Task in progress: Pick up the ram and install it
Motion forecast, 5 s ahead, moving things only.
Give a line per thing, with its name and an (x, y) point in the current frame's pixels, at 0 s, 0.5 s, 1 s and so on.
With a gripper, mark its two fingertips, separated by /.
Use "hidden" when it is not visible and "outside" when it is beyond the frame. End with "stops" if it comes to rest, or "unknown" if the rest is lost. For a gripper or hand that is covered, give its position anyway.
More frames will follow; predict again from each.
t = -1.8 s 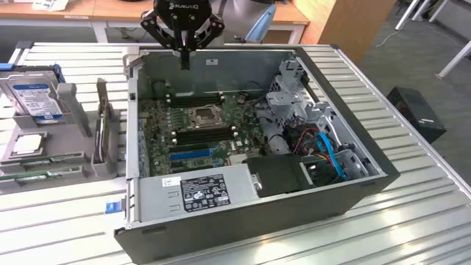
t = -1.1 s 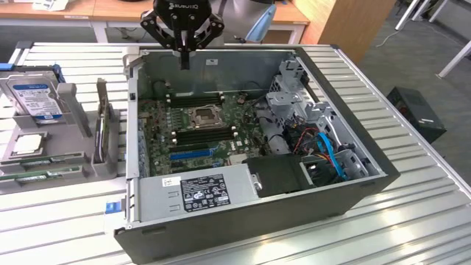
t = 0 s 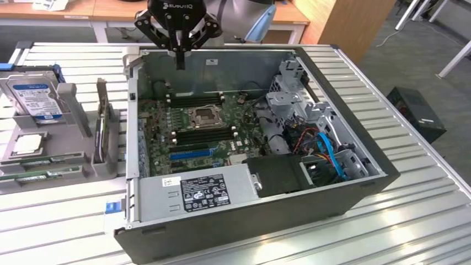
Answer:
black two-finger gripper: (179, 69)/(183, 69) (175, 69)/(180, 69) (171, 69)/(175, 69) (166, 69)/(171, 69) (161, 69)/(165, 69) (156, 70)/(160, 70) (150, 70)/(155, 70) (145, 70)/(149, 70) (139, 70)/(144, 70) (133, 71)/(138, 71) (126, 71)/(132, 71)

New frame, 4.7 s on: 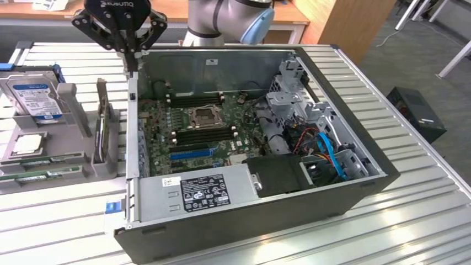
black two-finger gripper: (131, 71)/(136, 71) (123, 71)/(128, 71) (116, 71)/(121, 71) (106, 72)/(112, 72) (98, 72)/(103, 72) (90, 72)/(95, 72) (81, 73)/(86, 73) (72, 73)/(77, 73) (62, 74)/(68, 74) (51, 74)/(57, 74) (41, 75)/(47, 74)

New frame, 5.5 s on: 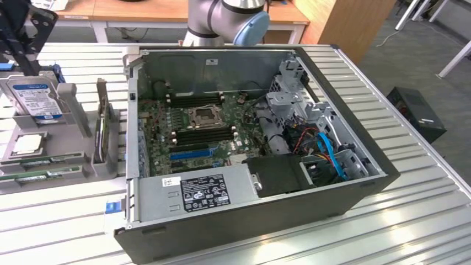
black two-finger gripper: (29, 75)/(35, 74) (18, 76)/(24, 75) (10, 76)/(17, 75) (7, 76)/(14, 75) stops

